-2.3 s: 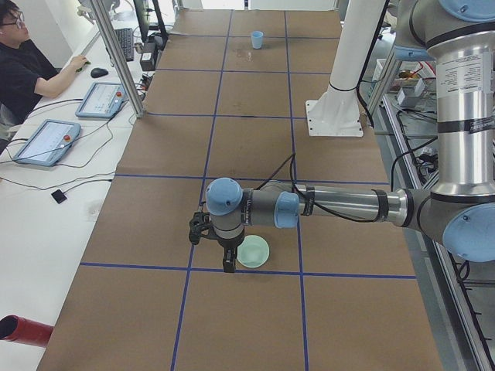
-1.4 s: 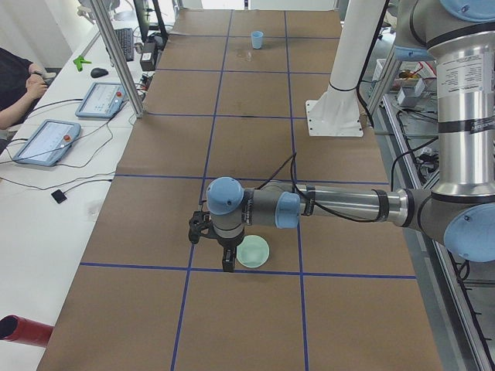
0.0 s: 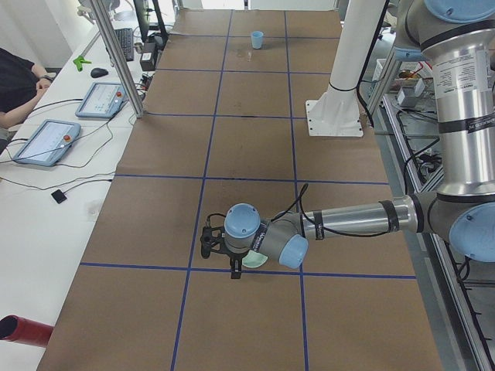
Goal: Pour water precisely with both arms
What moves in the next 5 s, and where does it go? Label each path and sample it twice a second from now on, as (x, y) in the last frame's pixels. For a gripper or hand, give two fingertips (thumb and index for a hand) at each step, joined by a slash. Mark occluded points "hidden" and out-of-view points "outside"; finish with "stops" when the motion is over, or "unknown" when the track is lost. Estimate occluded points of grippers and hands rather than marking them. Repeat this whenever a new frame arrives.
pale green bowl: (252, 251) (252, 251) (252, 251) (252, 251) (252, 251) hidden (200, 164) (206, 128) (212, 102) (218, 108) (219, 111)
robot's left gripper: (234, 272)/(235, 245) (246, 272)/(247, 247) (253, 276)/(253, 252) (255, 276)/(256, 253) (255, 271)/(255, 261) (249, 250)/(249, 249) (211, 195)/(211, 194) (205, 124)/(205, 124) (219, 109)/(219, 109) (224, 116)/(223, 116) (228, 120)/(226, 116)

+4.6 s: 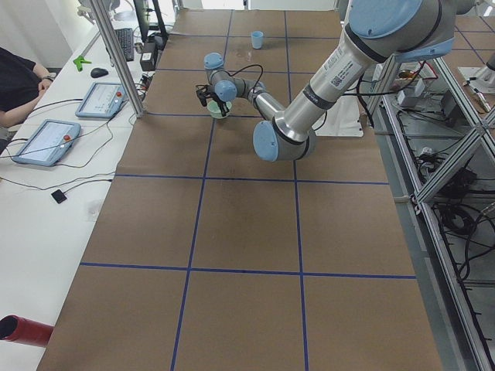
robot's left gripper: (225, 117)/(224, 116) (229, 121)/(226, 115) (221, 108)/(215, 96) (220, 108)/(213, 94) (221, 113)/(213, 98) (223, 117)/(215, 103) (224, 122)/(216, 108) stops
robot's right gripper: (244, 5)/outside (244, 5)/outside (238, 1)/outside (230, 1)/outside (247, 13)/(249, 5) (259, 11)/(260, 4) (258, 16)/(260, 9) (260, 26)/(262, 19) (262, 32)/(264, 25) (263, 36)/(265, 28) (262, 40)/(265, 32)

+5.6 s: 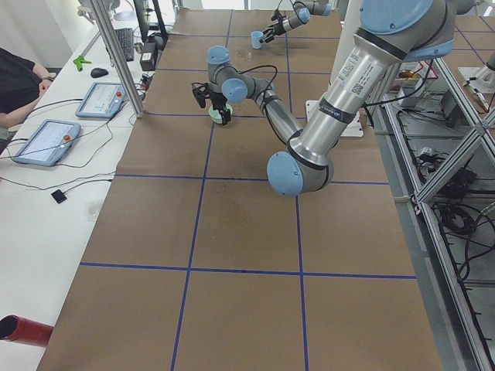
robot's right gripper: (259, 41)/(262, 33) (258, 40)/(260, 32) (257, 40)/(260, 32) (257, 42)/(259, 34) (257, 43)/(259, 35) (256, 43)/(259, 34) (256, 42)/(258, 33) (253, 45)/(256, 36) (252, 44)/(255, 35) (249, 41)/(252, 35) (246, 38)/(247, 32)

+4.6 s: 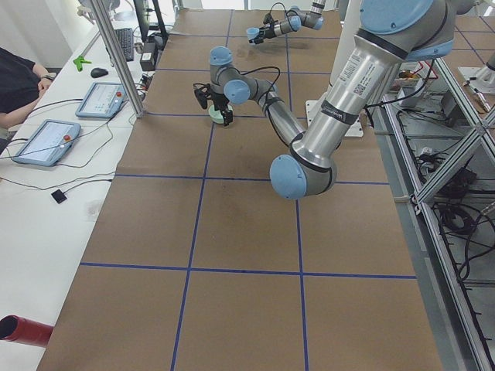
light blue cup: (254, 35) (249, 32) (241, 34) (234, 45) (233, 57) (232, 70) (229, 79) (227, 83) hidden hidden hidden
hand on the left: (43, 85)/(48, 85) (41, 83)/(50, 84) (48, 74)/(54, 77) (36, 75)/(43, 79) stops
hand on the right: (39, 83)/(39, 90) (37, 81)/(43, 85) (9, 57)/(14, 63) (10, 44)/(5, 40) (8, 45)/(2, 41) (6, 45)/(0, 42) stops
robot's left gripper: (226, 126)/(218, 112) (229, 126)/(221, 111) (231, 137)/(227, 121) (229, 150)/(228, 133) (226, 160)/(227, 142) (218, 176)/(222, 157) (212, 184)/(217, 165) (211, 185)/(217, 166) (212, 186)/(217, 166) (213, 187)/(218, 167) (213, 190)/(218, 170)
robot's right gripper: (249, 41)/(251, 34) (245, 38)/(246, 32) (239, 43)/(236, 36) (232, 55)/(228, 48) (231, 70)/(225, 63) (234, 81)/(227, 73) (233, 89)/(226, 81) (231, 95)/(223, 86) (229, 98)/(221, 89) (232, 100)/(224, 90) (236, 97)/(227, 87)

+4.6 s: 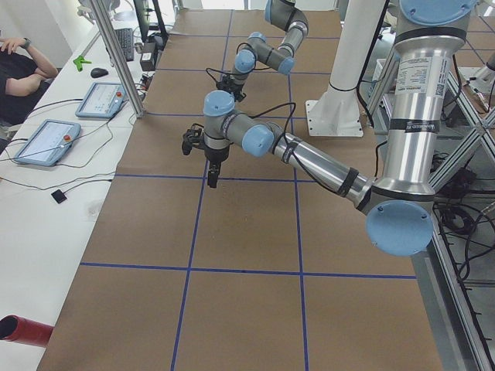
light blue cup: hidden hidden hidden hidden (223, 84) (228, 64) (233, 43) (238, 21) (242, 27) (245, 32) (247, 36)
robot's right gripper: (233, 100)/(225, 90) (236, 96)/(227, 87) (237, 93)/(228, 84) (234, 95)/(226, 85) (229, 91)/(221, 81) (228, 71)/(224, 63) (227, 48)/(230, 41) (234, 29)/(238, 22) (236, 32)/(240, 26) (240, 39)/(243, 32) (242, 42)/(245, 36)

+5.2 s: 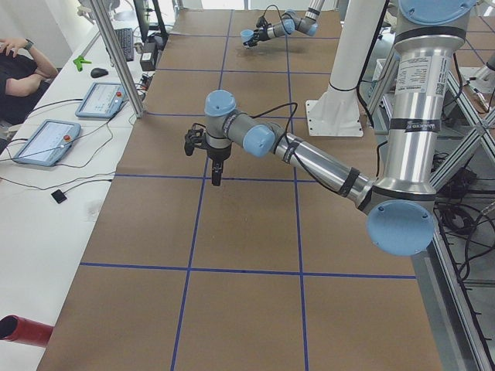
robot's left gripper: (217, 185)/(220, 165) (217, 184)/(220, 164) (217, 185)/(220, 165) (217, 185)/(220, 165) (216, 184)/(220, 165) (213, 152)/(213, 133) (219, 115)/(216, 100) (220, 115)/(217, 101) (224, 127)/(222, 114) (225, 126)/(224, 119) (218, 117)/(218, 117)
robot's right gripper: (243, 43)/(246, 37) (244, 45)/(247, 37) (245, 43)/(248, 35) (248, 38)/(250, 30) (247, 33)/(249, 25) (242, 22)/(243, 14) (239, 17)/(239, 9) (239, 14)/(239, 6) stops

